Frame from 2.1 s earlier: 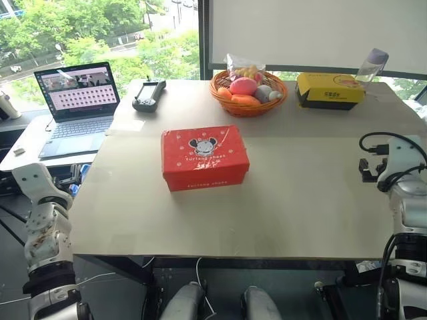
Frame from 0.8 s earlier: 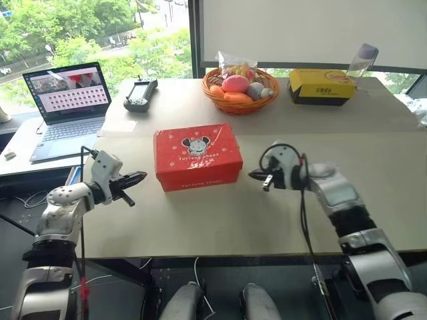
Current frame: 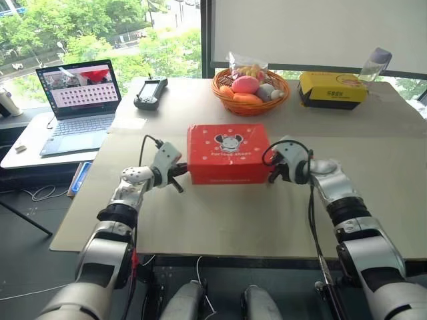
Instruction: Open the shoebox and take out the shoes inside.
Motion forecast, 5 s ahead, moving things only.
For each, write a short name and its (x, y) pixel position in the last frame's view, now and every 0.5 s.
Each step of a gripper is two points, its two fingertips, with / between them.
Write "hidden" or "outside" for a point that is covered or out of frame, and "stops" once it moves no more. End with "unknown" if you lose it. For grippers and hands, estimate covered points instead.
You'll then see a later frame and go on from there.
red shoebox: (230, 154) (262, 156) (257, 156) (254, 156) (258, 156) (260, 157) (258, 154) (258, 152) (255, 144) (250, 121) (245, 131)
left gripper: (193, 165)/(193, 167) (222, 171)/(222, 173) (207, 165)/(207, 166) (183, 170)/(183, 172) (175, 182)/(175, 184) (171, 188)/(171, 190) (173, 190)/(173, 192) (175, 190)/(175, 192) (177, 191)/(177, 193) (185, 185)/(185, 187) (193, 169)/(193, 171)
right gripper: (268, 163)/(268, 161) (302, 160)/(302, 158) (297, 163)/(297, 161) (319, 171)/(319, 169) (304, 173)/(304, 171) (274, 178)/(274, 176) (266, 175)/(266, 173) (264, 175)/(264, 173) (266, 141)/(266, 139) (262, 71)/(262, 69) (256, 132)/(263, 118)

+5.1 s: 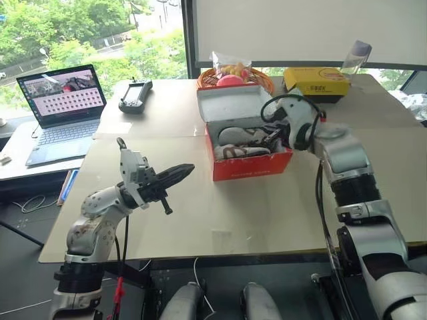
right gripper: (255, 145)/(264, 127) (240, 150)/(249, 132) (236, 159)/(245, 140) (235, 162)/(240, 145) (234, 161)/(237, 147) (234, 159)/(236, 148) (240, 158)/(243, 147) (250, 158)/(252, 146) (252, 159)/(253, 146) (250, 164)/(249, 149) (247, 166)/(246, 154)

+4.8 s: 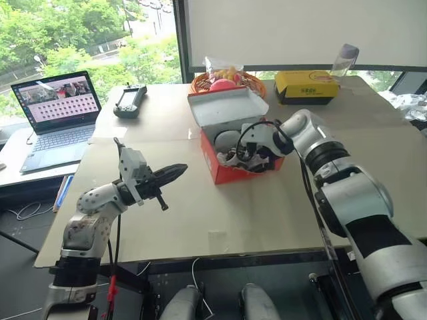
red shoebox: (238, 135) (238, 135) (240, 133) stops
white shoe with dark laces: (244, 158) (245, 158) (246, 146) (248, 122) hidden (344, 153) (343, 152) (344, 152) hidden (342, 152) (341, 152)
right gripper: (248, 169)/(246, 153) (246, 163)/(246, 155) (246, 152)/(246, 146) (251, 131)/(251, 126) (308, 140)/(309, 136) (324, 151)/(329, 145) (323, 150)/(335, 136) (318, 133)/(332, 119) (260, 133)/(270, 116) (245, 151)/(252, 134) (241, 151)/(247, 139)

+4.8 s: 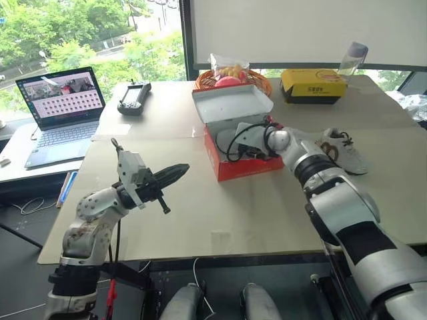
red shoebox: (242, 133) (242, 133) (246, 127) (248, 125) (249, 124) (250, 124) (254, 125) stops
white shoe with dark laces: (341, 152) (341, 152) (342, 152) (345, 153) (348, 153) (350, 153) (354, 155) stops
white shoe with dark laces: (245, 140) (245, 139) (249, 127) (300, 120) (350, 113) (343, 157) (340, 167) stops
left gripper: (189, 165)/(189, 167) (189, 165)/(189, 167) (189, 167)/(189, 169) (192, 169)/(192, 171) (195, 171)/(195, 173) (195, 173)/(195, 175) (195, 173)/(195, 175) (195, 173)/(195, 175) (164, 175)/(165, 176) (133, 176)/(134, 176) (115, 178)/(117, 178)
right gripper: (243, 153)/(250, 137) (239, 149)/(242, 142) (242, 138)/(245, 132) (292, 132)/(294, 127) (342, 127)/(344, 122) (335, 163)/(337, 159) (332, 165)/(337, 155) (329, 153)/(344, 135) (327, 159)/(345, 148) (324, 166)/(346, 160) (320, 175)/(344, 173)

